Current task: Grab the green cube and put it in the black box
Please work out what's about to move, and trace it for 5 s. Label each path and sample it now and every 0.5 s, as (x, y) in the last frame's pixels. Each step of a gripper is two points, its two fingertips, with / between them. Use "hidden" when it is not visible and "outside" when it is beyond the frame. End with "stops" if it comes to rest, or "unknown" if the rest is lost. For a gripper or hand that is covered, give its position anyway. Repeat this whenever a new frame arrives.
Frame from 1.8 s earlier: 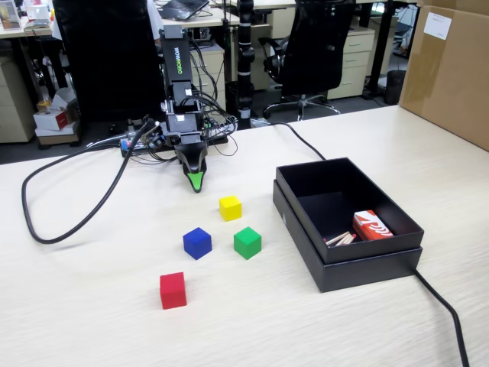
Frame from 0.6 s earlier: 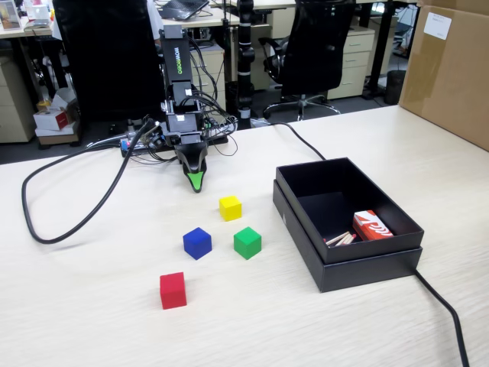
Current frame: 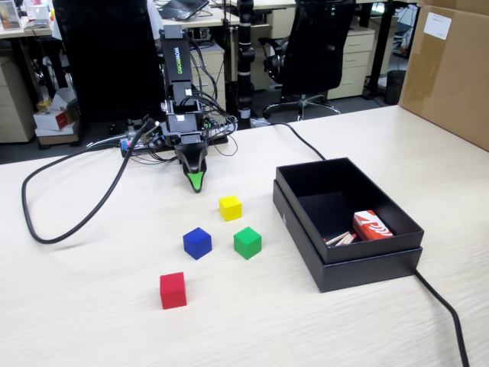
robot gripper: (197, 191)/(195, 173) (197, 191)/(195, 173) (197, 191)/(195, 173) (197, 191)/(195, 173) (197, 191)/(195, 173) (197, 191)/(195, 173) (197, 191)/(195, 173) (197, 191)/(195, 173) (196, 192)/(193, 174) (194, 180)/(195, 172) (208, 175)/(221, 174)

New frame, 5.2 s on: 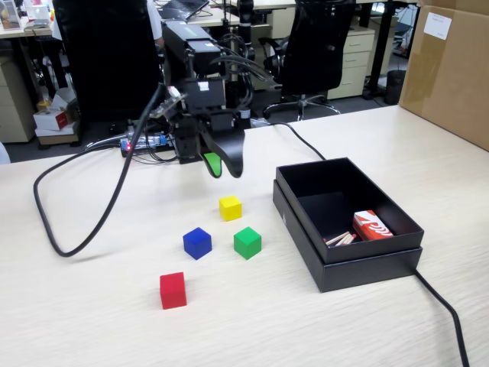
green cube: (248, 243) (248, 243) (245, 242) (242, 239) (264, 206) (303, 151) (306, 174) (308, 196) (309, 200) (310, 203) (310, 205)
robot gripper: (217, 177)/(237, 177) (229, 213)/(257, 220) (233, 232)/(260, 242) (231, 239)/(252, 250) (255, 213)/(274, 219) (296, 163)/(316, 160) (298, 181)/(316, 183) (300, 199)/(316, 206) (280, 177)/(297, 175) (260, 155)/(279, 143) (239, 155)/(255, 140)

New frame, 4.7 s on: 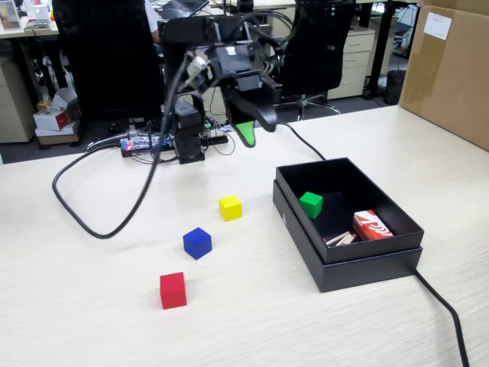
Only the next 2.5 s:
robot gripper: (251, 146)/(271, 131) (231, 162)/(245, 146) (211, 177)/(218, 161) (195, 190)/(198, 173) (197, 190)/(200, 172) (199, 190)/(202, 172)

